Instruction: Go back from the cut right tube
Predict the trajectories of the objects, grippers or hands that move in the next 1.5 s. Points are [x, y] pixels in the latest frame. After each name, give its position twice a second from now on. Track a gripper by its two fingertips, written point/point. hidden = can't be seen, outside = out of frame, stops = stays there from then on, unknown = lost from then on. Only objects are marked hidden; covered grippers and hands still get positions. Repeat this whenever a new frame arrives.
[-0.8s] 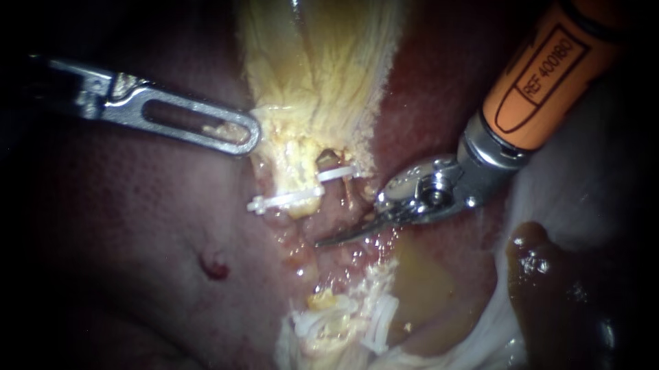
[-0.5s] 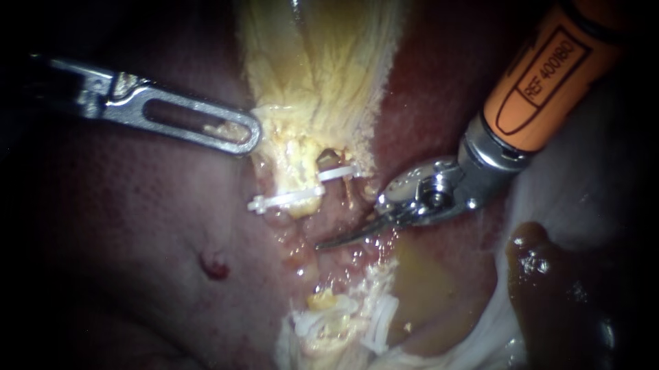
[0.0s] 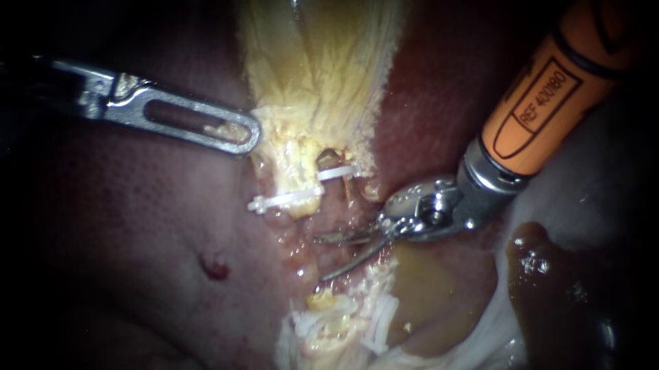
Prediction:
yellow gallbladder with clipped tubes: [317, 90] [322, 93] [327, 95] [332, 97]
left gripper (fenestrated forceps): [259, 135]/[256, 140] [277, 149]/[274, 154] [295, 163]/[292, 168] [309, 175]/[306, 180]
right gripper (curved scissors): [313, 239]/[318, 284] [352, 219]/[356, 269] [391, 198]/[394, 254] [422, 182]/[424, 243]

